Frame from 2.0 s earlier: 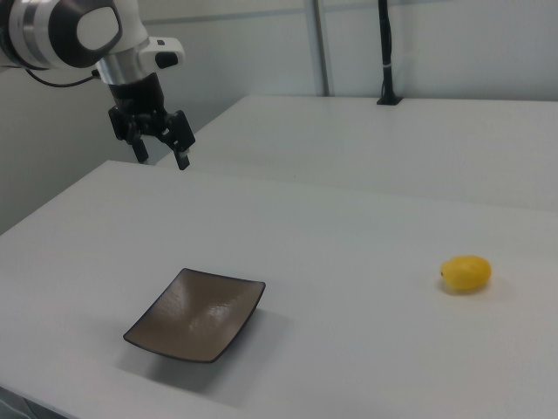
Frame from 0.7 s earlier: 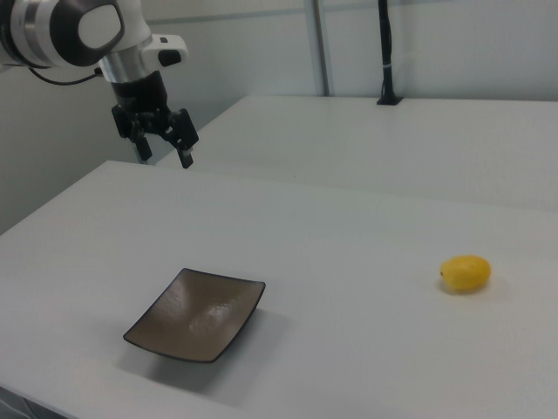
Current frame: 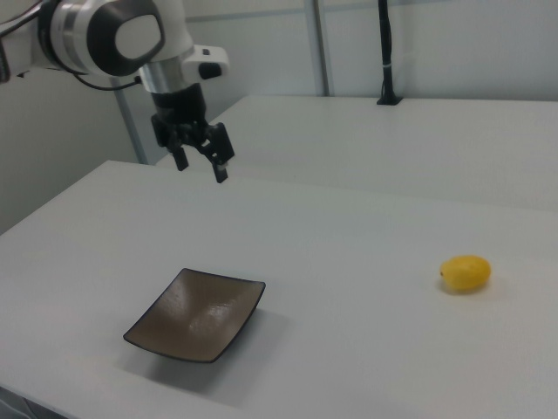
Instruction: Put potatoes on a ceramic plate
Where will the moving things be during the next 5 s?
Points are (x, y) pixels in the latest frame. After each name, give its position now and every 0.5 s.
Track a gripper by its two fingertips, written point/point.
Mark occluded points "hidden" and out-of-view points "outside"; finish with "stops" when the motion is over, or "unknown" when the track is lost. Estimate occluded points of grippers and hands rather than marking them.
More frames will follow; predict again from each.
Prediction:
yellow potato: (466, 272) (466, 272) (466, 272) (466, 272) (466, 272) (465, 272) (465, 272) (449, 248) (427, 214) (396, 182) (294, 161)
gripper: (222, 180)/(186, 169) (299, 190)/(269, 172) (410, 203)/(387, 178) (472, 239)/(448, 209) (479, 268)/(455, 239) (482, 275)/(458, 246) (477, 280)/(453, 251) (475, 280)/(456, 261) (475, 255)/(455, 237) (408, 188)/(388, 173) (307, 155)/(285, 142)

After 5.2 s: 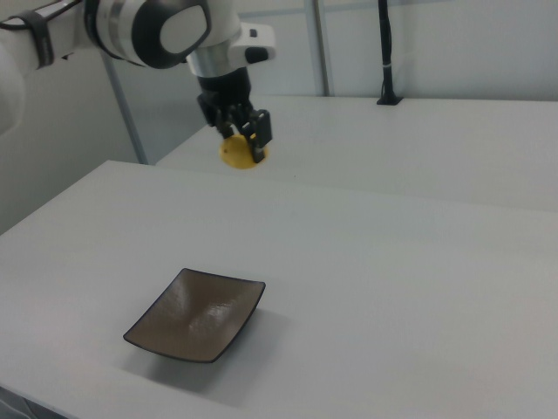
yellow potato: (243, 151) (194, 194) (190, 237) (194, 279) (196, 306) (198, 319) stops
gripper: (262, 159)/(237, 148) (211, 199)/(184, 189) (196, 252)/(169, 243) (210, 289)/(184, 283) (213, 309)/(187, 303) (216, 316)/(183, 308) (221, 285)/(184, 277) (210, 210)/(172, 204) (193, 164)/(155, 157) (203, 157)/(165, 150) (205, 157)/(167, 150)

